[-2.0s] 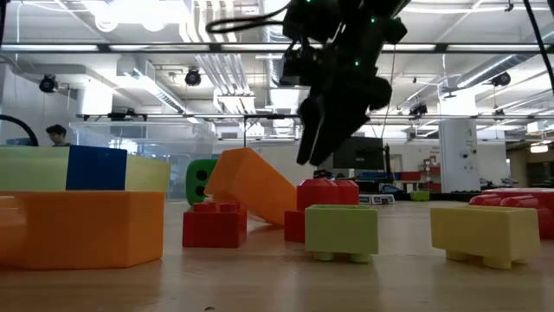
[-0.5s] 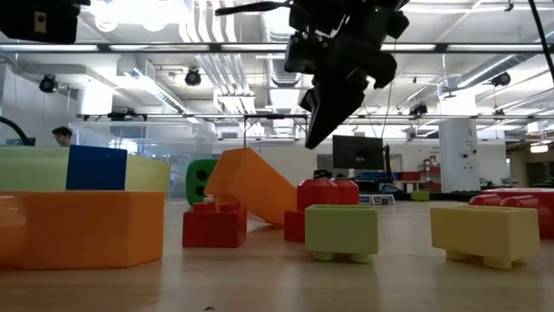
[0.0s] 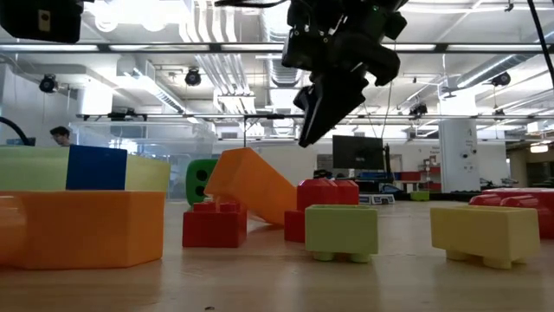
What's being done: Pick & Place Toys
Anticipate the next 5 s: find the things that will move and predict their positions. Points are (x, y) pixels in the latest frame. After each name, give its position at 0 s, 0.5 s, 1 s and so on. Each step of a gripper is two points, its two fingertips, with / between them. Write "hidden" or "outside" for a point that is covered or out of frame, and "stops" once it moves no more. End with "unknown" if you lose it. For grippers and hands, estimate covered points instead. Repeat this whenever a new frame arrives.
red toy brick: hidden hidden hidden hidden hidden hidden hidden (285, 93) (277, 54) (270, 16) hidden
robot's left gripper: outside outside outside outside outside outside outside (179, 56)/(202, 24) (229, 25)/outside outside outside
robot's right gripper: (309, 141)/(303, 145) (306, 163)/(291, 161) (306, 181)/(291, 175) (301, 200)/(287, 193) (309, 205)/(299, 202) (312, 208)/(305, 206) (315, 199)/(314, 199) (286, 112)/(286, 113) (258, 19)/(258, 21) (259, 1)/(259, 3) outside

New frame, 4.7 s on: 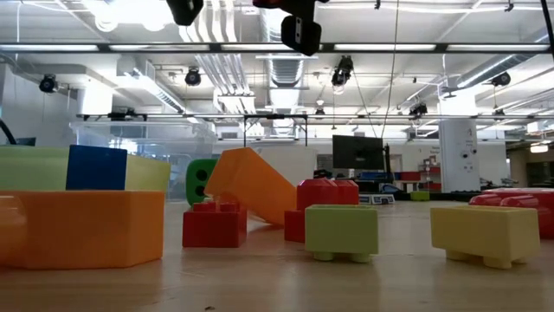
robot's left gripper: outside (233, 2)/outside (239, 11)/outside outside outside outside outside outside outside outside outside
robot's right gripper: outside outside outside outside outside outside outside outside/(244, 10) (278, 12)/(281, 60) (280, 22)/(283, 66) (281, 22)/(284, 66)

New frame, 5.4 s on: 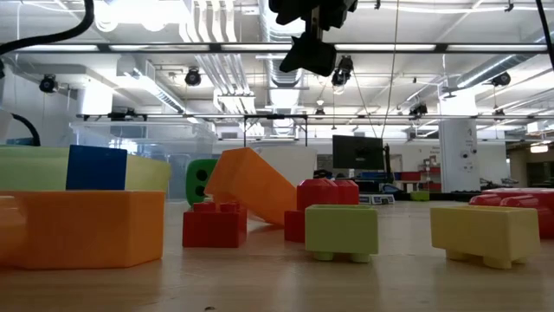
robot's left gripper: outside outside outside outside outside outside (7, 72)/(22, 1) (104, 96)/(101, 65) (110, 108)/(105, 79) (142, 125)/(93, 108) (171, 131)/(118, 128)
robot's right gripper: (281, 22)/(284, 67) (281, 22)/(284, 67) (282, 23)/(285, 68) (282, 23)/(285, 68) (282, 23)/(285, 68) (310, 40)/(300, 79) (340, 76)/(338, 102) (370, 58)/(369, 86) (399, 34)/(398, 69) (406, 41)/(404, 75) (402, 38)/(400, 73)

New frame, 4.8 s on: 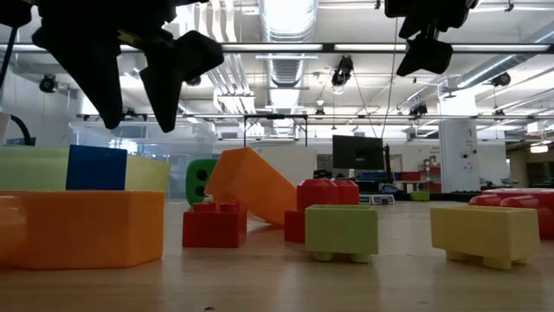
blue toy brick: (96, 177) (96, 177) (81, 174) (67, 171) (87, 159) (93, 66) hidden hidden hidden hidden hidden
robot's left gripper: (168, 131)/(119, 127) (168, 138)/(110, 134) (156, 172)/(95, 174) (134, 176)/(99, 176) (105, 172)/(104, 172) (153, 63)/(153, 63) outside outside outside outside outside
robot's right gripper: (402, 38)/(400, 73) (402, 38)/(400, 73) (402, 38)/(401, 73) (402, 38)/(401, 73) (402, 38)/(401, 73) (400, 37)/(399, 72) (379, 22)/(378, 59) (370, 29)/(372, 63) stops

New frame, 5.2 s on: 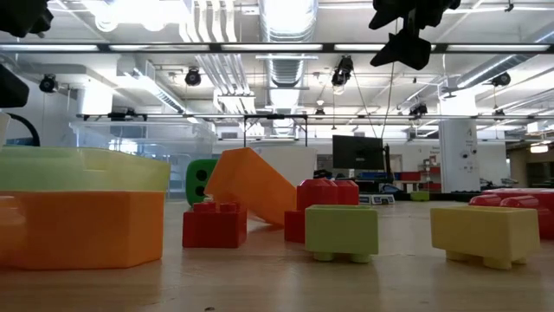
robot's left gripper: outside outside (83, 64)/(74, 23) (184, 101)/(200, 72) (222, 108)/(242, 92) (226, 145)/(247, 137) (224, 157)/(253, 146) (225, 181)/(261, 169) (226, 194)/(261, 185) stops
robot's right gripper: (371, 29)/(372, 63) (371, 29)/(372, 63) (370, 29)/(372, 63) (382, 46)/(389, 78) (376, 52)/(386, 81) (376, 52)/(387, 81) (376, 52)/(387, 81) (383, 28)/(393, 58) stops

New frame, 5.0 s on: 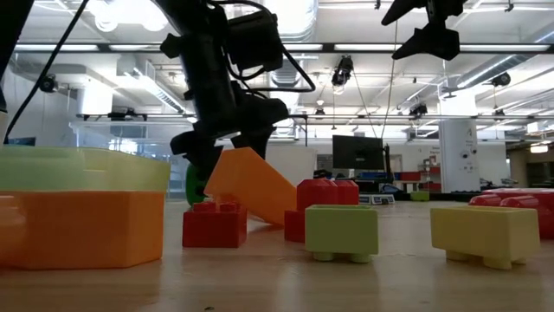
robot's left gripper: (225, 192)/(259, 187) (222, 209)/(256, 207) (229, 208)/(253, 207) (233, 203)/(254, 201) (246, 193)/(254, 190) (242, 195)/(260, 186) (253, 192)/(278, 184) (254, 196)/(279, 195) (253, 193)/(274, 198) (247, 209)/(267, 219) (247, 213)/(264, 222)

